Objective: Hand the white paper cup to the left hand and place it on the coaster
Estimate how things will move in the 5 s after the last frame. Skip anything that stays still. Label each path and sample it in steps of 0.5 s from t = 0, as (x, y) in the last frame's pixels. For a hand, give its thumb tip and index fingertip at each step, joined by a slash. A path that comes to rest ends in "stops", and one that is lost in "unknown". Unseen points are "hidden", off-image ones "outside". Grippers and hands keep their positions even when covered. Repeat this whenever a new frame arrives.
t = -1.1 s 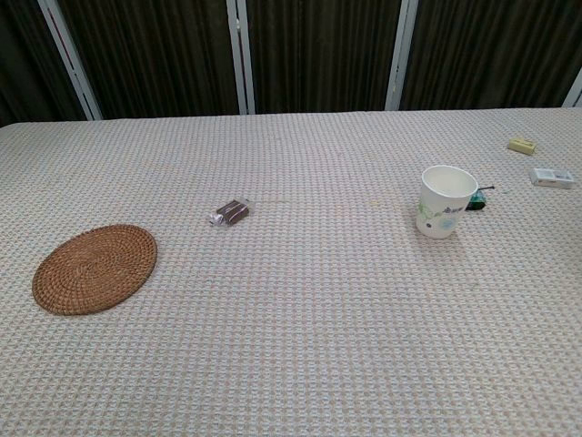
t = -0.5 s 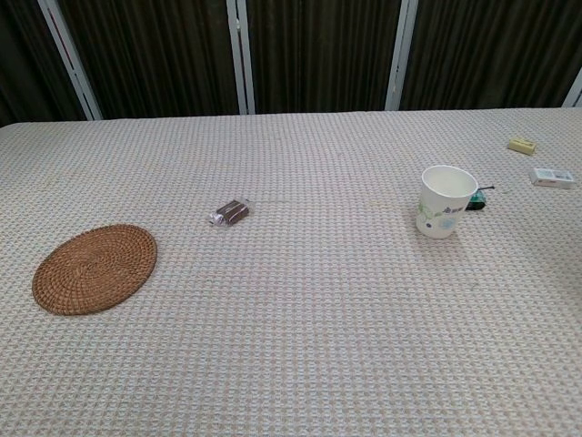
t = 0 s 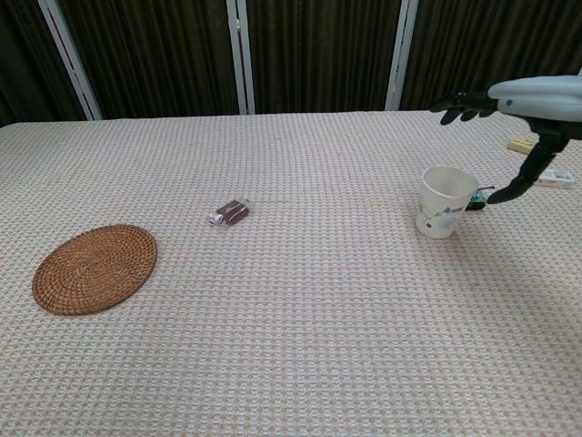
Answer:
white paper cup: (444, 200) (447, 201) (406, 192) (300, 199) (250, 249) (251, 251) (251, 251) (251, 251) (251, 248) (224, 219) (126, 174)
right robot hand: (488, 201)/(431, 109) (456, 221)/(410, 160) (408, 204)/(372, 161) (310, 215)/(254, 164) (295, 252)/(211, 170) (424, 187)/(348, 81) (555, 142)/(500, 16) outside outside outside outside
left robot hand: outside outside outside outside outside outside outside (222, 262)/(298, 173) (248, 276)/(309, 214) (219, 246)/(251, 203) (121, 199)/(153, 157)

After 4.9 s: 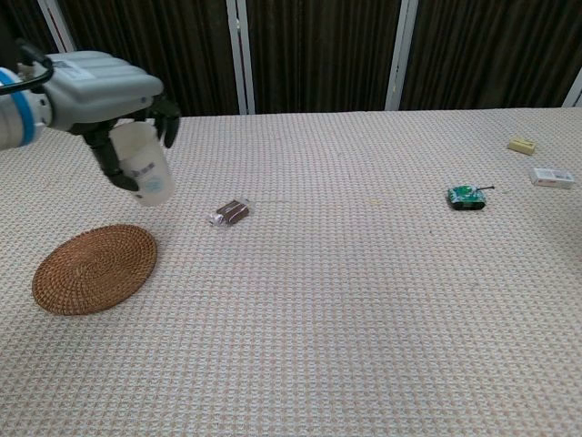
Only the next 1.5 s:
white paper cup: (141, 162) (65, 219) (87, 229) (86, 229)
left robot hand: (136, 188)/(168, 146) (57, 241)/(92, 200) (56, 235)/(116, 159) (8, 168)/(55, 53)

